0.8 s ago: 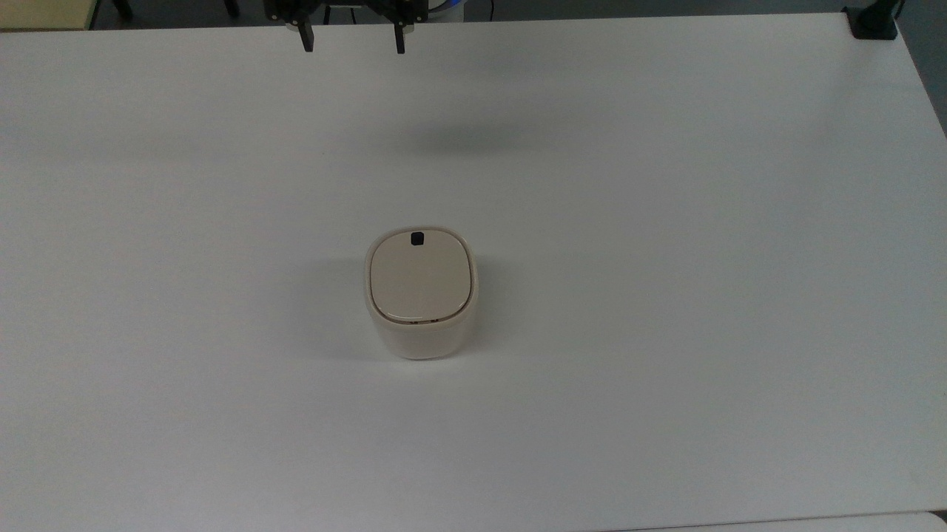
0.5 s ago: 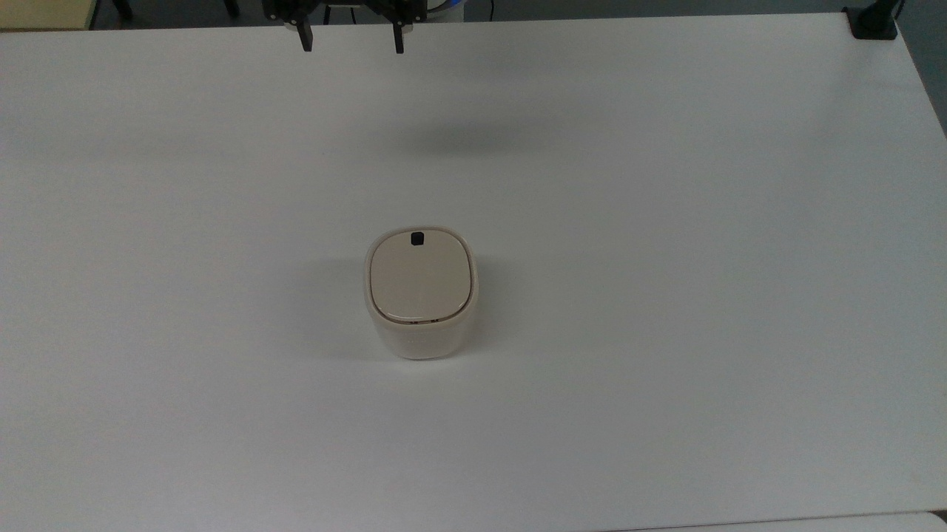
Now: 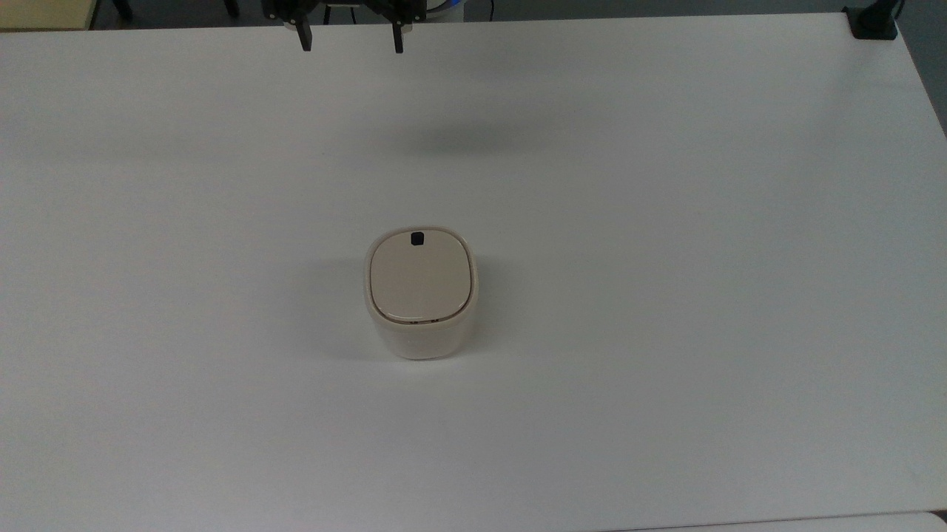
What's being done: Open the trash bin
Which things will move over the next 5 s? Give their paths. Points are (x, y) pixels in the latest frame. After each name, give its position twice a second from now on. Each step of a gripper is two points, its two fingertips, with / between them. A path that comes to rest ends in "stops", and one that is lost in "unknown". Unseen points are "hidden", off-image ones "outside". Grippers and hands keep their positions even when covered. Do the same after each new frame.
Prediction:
gripper: (315, 51)/(398, 52) (338, 60)/(378, 60) (359, 88)/(360, 88) (392, 169)/(393, 169) (417, 226)/(419, 226) (421, 250)/(422, 250) (424, 253)/(425, 253) (424, 254)/(426, 253) (422, 248)/(424, 248) (391, 135)/(395, 134) (343, 59)/(361, 60)

